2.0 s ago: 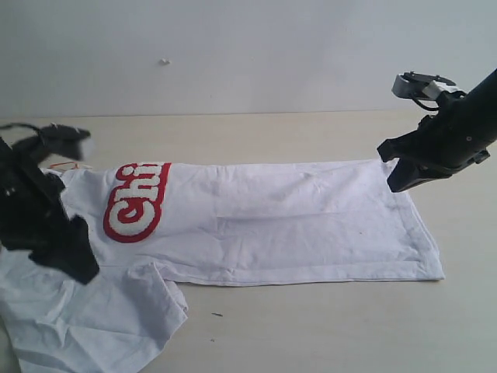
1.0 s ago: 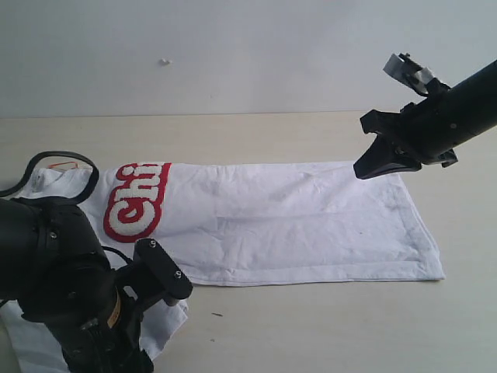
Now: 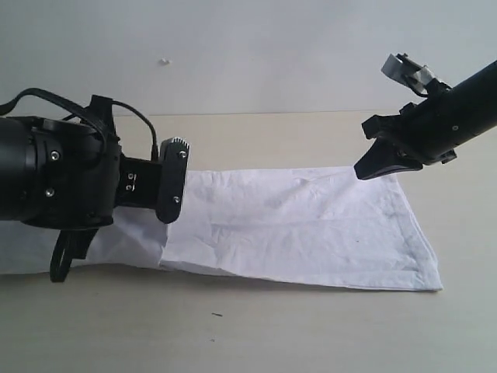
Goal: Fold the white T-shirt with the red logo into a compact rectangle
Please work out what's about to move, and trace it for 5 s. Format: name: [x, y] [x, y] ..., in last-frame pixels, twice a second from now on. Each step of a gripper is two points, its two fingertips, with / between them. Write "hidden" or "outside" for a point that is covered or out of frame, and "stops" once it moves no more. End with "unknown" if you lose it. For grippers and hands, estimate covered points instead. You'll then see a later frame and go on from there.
white T-shirt with red logo: [217, 228] [217, 228] [217, 228] [217, 228] [217, 228] [217, 228] [217, 228] [217, 228] [222, 224] [233, 213] [283, 211]
robot's left gripper: [100, 172]/[99, 176] [118, 140]/[116, 173] [112, 199]/[112, 199] [101, 260]/[102, 260] [67, 186]/[101, 195] outside/[23, 182] outside/[25, 216] outside/[27, 222] [16, 239]/[21, 237] [47, 155]/[51, 153] [257, 95]/[261, 93]
robot's right gripper: [360, 173]/[361, 173] [369, 179]/[369, 179] [369, 179]/[370, 179] [371, 178]/[371, 178] [371, 178]/[371, 178] [371, 178]/[371, 178] [370, 179]/[371, 179] [370, 179]/[371, 179] [370, 179]/[371, 179] [369, 158]/[393, 163] [403, 66]/[435, 75]

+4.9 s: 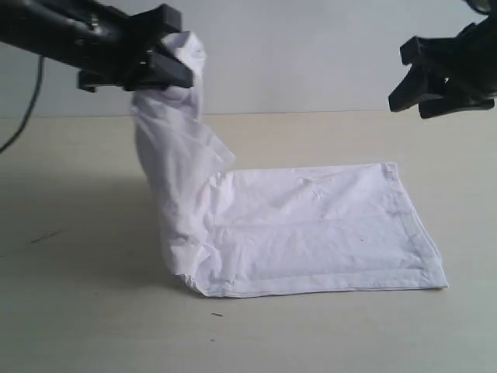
white T-shirt with red logo: [272, 206] [328, 230] [328, 230] [328, 230] [328, 230] [328, 230] [334, 226] [339, 221] [339, 227] stops
robot's left gripper: [196, 82]/[200, 80] [365, 143]/[408, 140] [271, 129]/[295, 134] [146, 138]/[169, 142] [109, 152]/[133, 155] [111, 145]/[135, 148] [111, 145]/[134, 148] [111, 148]/[134, 151] [200, 210]/[201, 211] [238, 284]/[238, 284] [239, 232]/[239, 232]
robot's right gripper: [393, 98]/[424, 107] [425, 44]/[460, 51] [408, 139]/[440, 143] [388, 193]/[417, 200] [388, 195]/[415, 203] [397, 210]/[425, 218] [409, 195]/[414, 196] [418, 173]/[423, 173] [406, 163]/[418, 165] [366, 211]/[367, 211] [304, 195]/[305, 195]

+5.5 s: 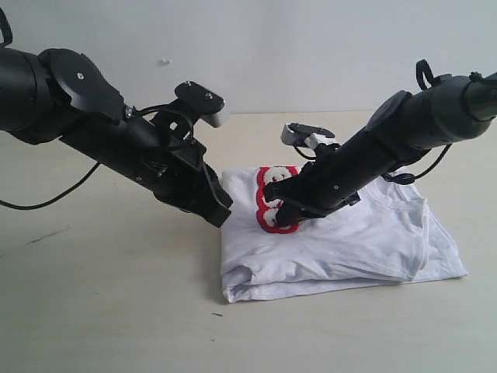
white T-shirt with red logo: [335, 231] [335, 231] [335, 231] [335, 231] [335, 231] [335, 231] [335, 232] [300, 243] [236, 262] [221, 261] [214, 250]
robot's left gripper: [225, 205]/[225, 205] [226, 200]/[226, 200] [226, 203]/[227, 203] [227, 203]/[227, 203] [241, 235]/[241, 236] [250, 294]/[251, 294] [260, 232]/[260, 232] [223, 199]/[223, 200] [182, 212]/[183, 212] [148, 309]/[149, 309] [150, 262]/[151, 262]
robot's right gripper: [283, 221]/[283, 221] [360, 167]/[361, 167] [380, 197]/[380, 197] [395, 182]/[396, 181] [401, 152]/[402, 152] [387, 153]/[387, 153] [361, 192]/[362, 192] [335, 217]/[335, 217] [259, 231]/[259, 231] [286, 217]/[286, 217] [286, 207]/[286, 207]

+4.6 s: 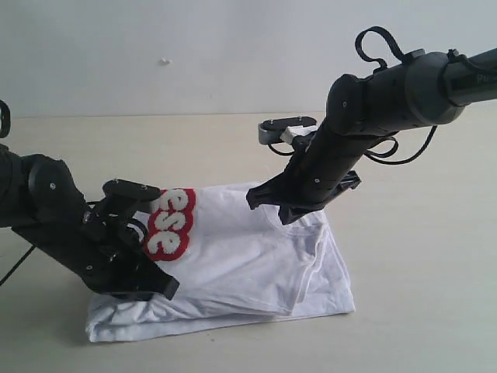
white T-shirt with red logo: [221, 260] [213, 247] stops
robot's left gripper: [146, 297]/[147, 298] [159, 266]/[159, 266] [148, 202]/[148, 202] [110, 237]/[110, 237] [106, 209]/[107, 209] [63, 127]/[64, 127] outside outside outside outside outside
robot's right gripper: [286, 215]/[286, 215] [288, 205]/[288, 205] [295, 195]/[295, 195] [309, 226]/[309, 226] [329, 184]/[329, 184] [358, 115]/[358, 115] [450, 53]/[450, 53] outside outside outside outside

